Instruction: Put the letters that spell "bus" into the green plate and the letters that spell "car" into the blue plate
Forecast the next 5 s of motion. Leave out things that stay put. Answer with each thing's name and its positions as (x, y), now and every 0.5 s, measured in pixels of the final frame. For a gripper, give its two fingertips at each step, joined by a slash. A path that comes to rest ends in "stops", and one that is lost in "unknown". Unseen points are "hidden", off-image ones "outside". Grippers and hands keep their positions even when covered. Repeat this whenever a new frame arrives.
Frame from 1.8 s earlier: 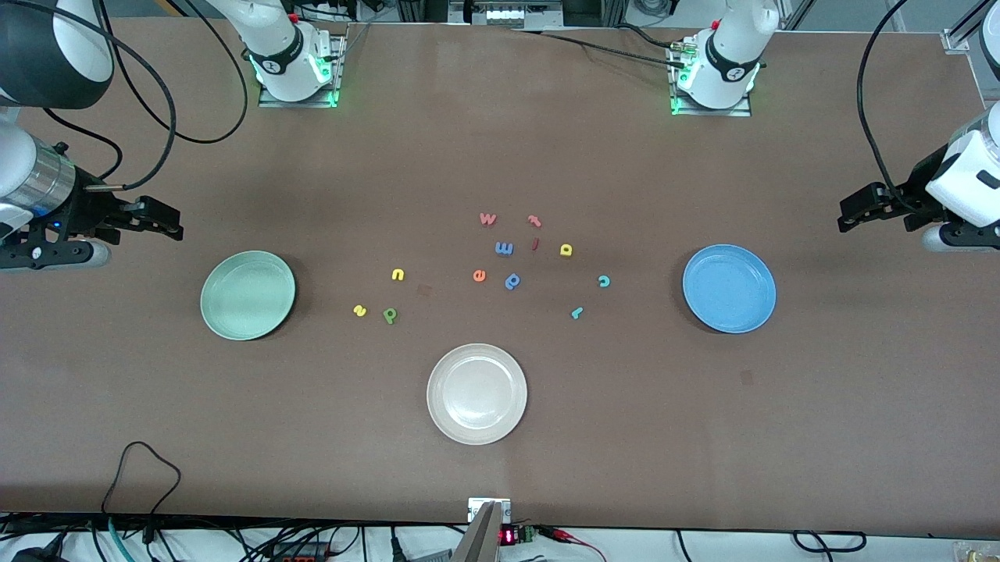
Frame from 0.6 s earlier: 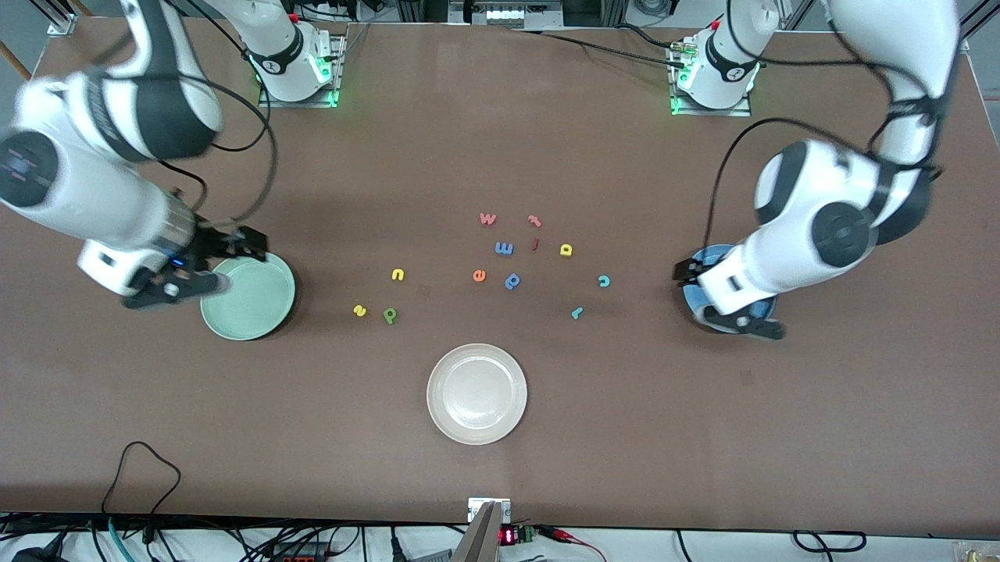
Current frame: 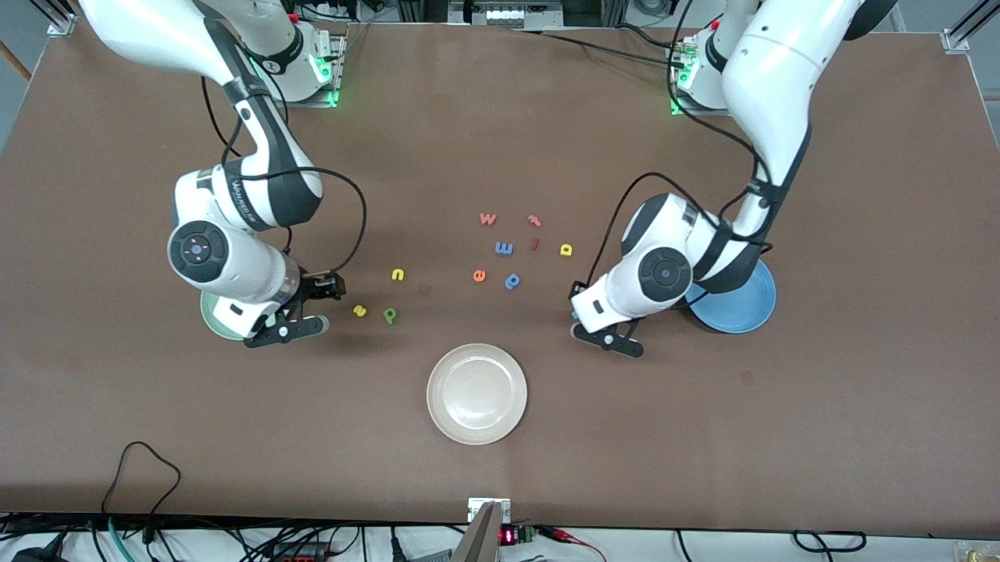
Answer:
yellow letter s: (359, 311) (359, 311) (359, 311) (359, 311) (359, 311) (359, 311) hidden hidden hidden (244, 295) (244, 295)
robot's left gripper: (580, 302)/(612, 313) (572, 314)/(598, 323) (569, 310)/(590, 317) (574, 311)/(583, 314) (596, 313)/(603, 314) (711, 304)/(719, 304) (718, 301)/(725, 301) (711, 290)/(740, 291) (629, 290)/(655, 292) (600, 286)/(625, 287) (589, 279)/(613, 279)
robot's right gripper: (302, 304)/(337, 296) (339, 309)/(361, 305) (348, 314)/(370, 310) (348, 314)/(370, 309) (347, 313)/(369, 308) (351, 315)/(372, 310) (356, 314)/(368, 312) (346, 319)/(358, 316) (254, 300)/(267, 298) (236, 296)/(268, 290) (308, 284)/(345, 279)

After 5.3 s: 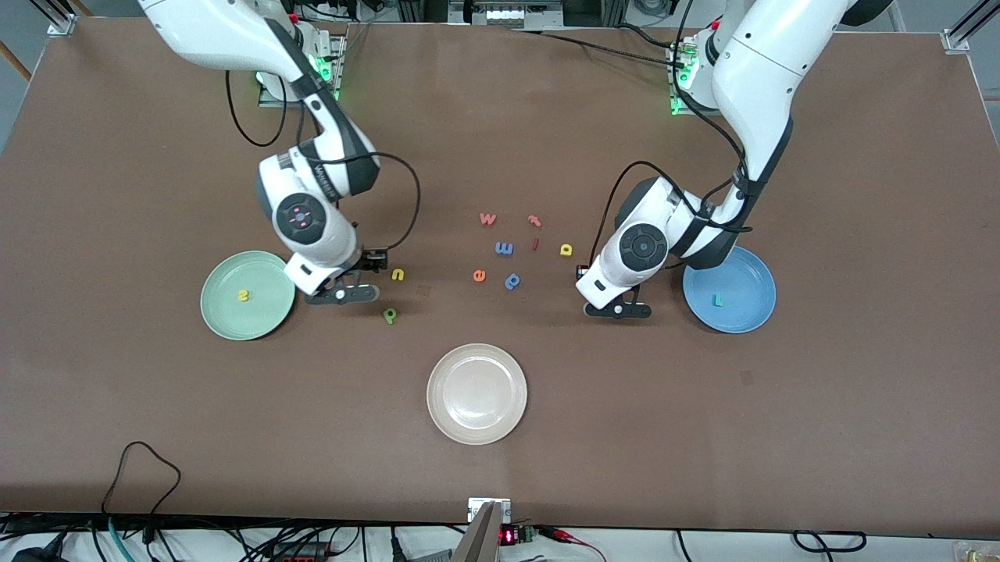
yellow letter u: (397, 275) (397, 275) (397, 275) (396, 276) (393, 279) (389, 283) hidden (255, 306) hidden (255, 306) (255, 306)
robot's left gripper: (592, 279)/(615, 280) (594, 281)/(613, 281) (605, 284)/(615, 284) (684, 275)/(695, 275) (736, 280)/(747, 280) (726, 284)/(739, 283) (697, 280)/(736, 284) (588, 264)/(620, 269) (560, 252)/(589, 255) (556, 253)/(584, 257) (557, 252)/(580, 255)
robot's right gripper: (344, 272)/(374, 270) (381, 265)/(407, 264) (386, 270)/(410, 270) (388, 272)/(410, 272) (394, 274)/(406, 274) (383, 281)/(394, 281) (280, 298)/(291, 297) (254, 300)/(282, 295) (319, 316)/(351, 310) (352, 317)/(375, 313) (369, 313)/(392, 309)

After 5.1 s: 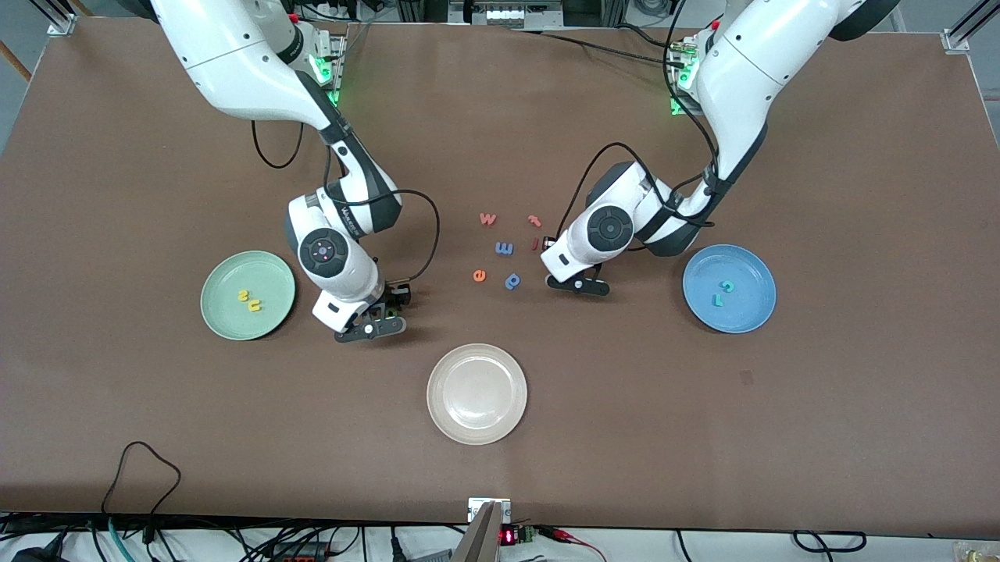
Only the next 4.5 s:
green letter b: (389, 315) hidden hidden hidden hidden hidden (253, 283) stops
robot's left gripper: (558, 252)/(579, 255) (558, 251)/(574, 253) (560, 251)/(572, 253) (652, 273)/(666, 273) (725, 288)/(739, 287) (710, 286)/(724, 285) (714, 312)/(758, 309) (792, 315)/(849, 315) (855, 304)/(915, 299) (856, 255)/(918, 250)
robot's right gripper: (375, 312)/(398, 307) (382, 312)/(405, 307) (382, 314)/(401, 309) (385, 315)/(397, 312) (311, 310)/(323, 308) (247, 280)/(264, 278) (168, 272)/(219, 265) (101, 228)/(163, 222) (113, 220)/(175, 216) (110, 219)/(172, 215)

